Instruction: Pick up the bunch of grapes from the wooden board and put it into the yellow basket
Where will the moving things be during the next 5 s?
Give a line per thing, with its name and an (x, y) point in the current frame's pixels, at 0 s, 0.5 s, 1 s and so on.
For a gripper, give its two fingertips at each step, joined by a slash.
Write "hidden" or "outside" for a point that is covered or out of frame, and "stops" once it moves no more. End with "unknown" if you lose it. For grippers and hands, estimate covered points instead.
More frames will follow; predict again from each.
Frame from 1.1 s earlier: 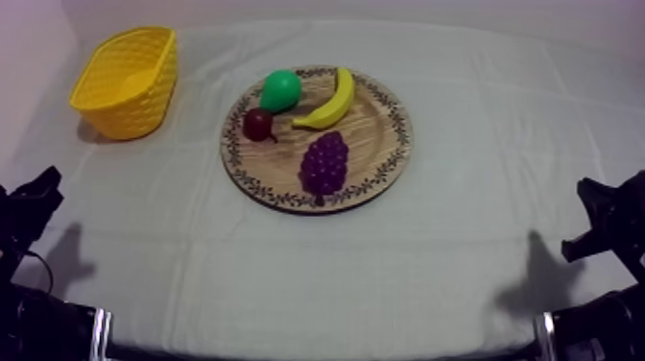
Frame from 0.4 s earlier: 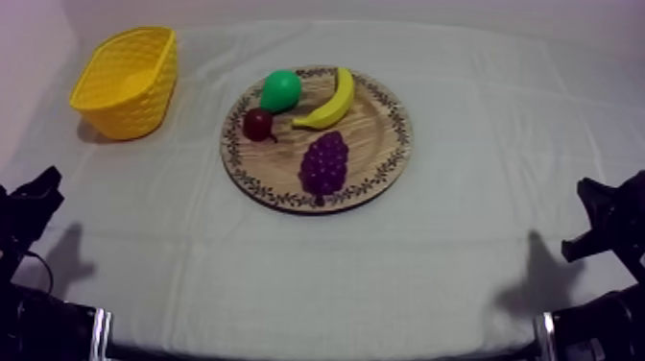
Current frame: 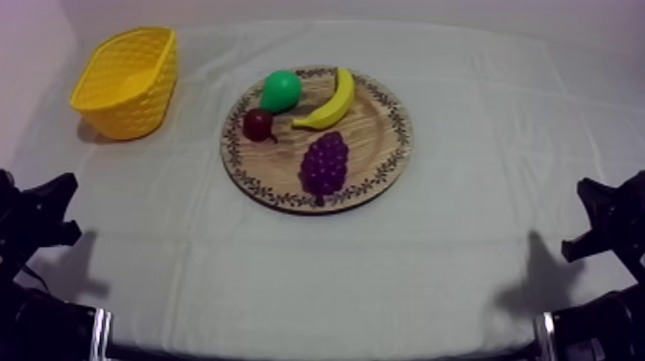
purple bunch of grapes: (324, 165) (324, 165) (324, 165) (324, 165) (324, 165) (324, 165) (324, 165) (324, 165) (324, 165) (324, 166) (327, 112)
robot's left gripper: (73, 185)/(73, 185) (81, 176)/(81, 176) (95, 120)/(95, 120) (183, 74)/(183, 74) (285, 99)/(285, 99) (298, 106)/(330, 112) (289, 121)/(359, 138) (285, 142)/(346, 157) (291, 151)/(348, 165) (295, 155)/(342, 170) (307, 99)/(359, 115)

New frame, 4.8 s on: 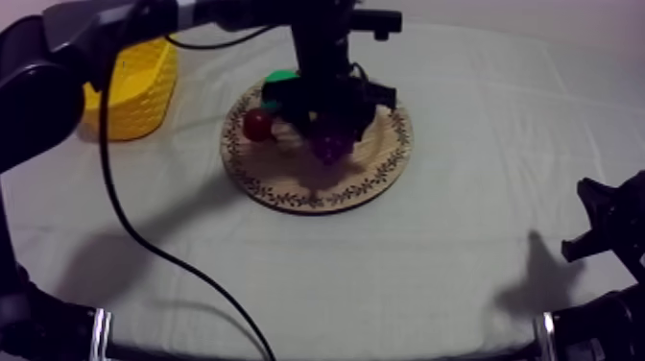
purple bunch of grapes: (332, 137) (321, 74) (233, 33) (149, 24) (116, 37) (116, 59) (122, 82) (127, 105) stops
robot's left gripper: (303, 127)/(352, 142) (293, 65)/(347, 79) (213, 32)/(261, 37) (131, 25)/(173, 24) (95, 39)/(134, 34) (104, 72)/(143, 68) (88, 73)/(139, 64) (60, 75)/(100, 66) (62, 115)/(80, 114) (66, 187)/(67, 187) (61, 187)/(61, 187)

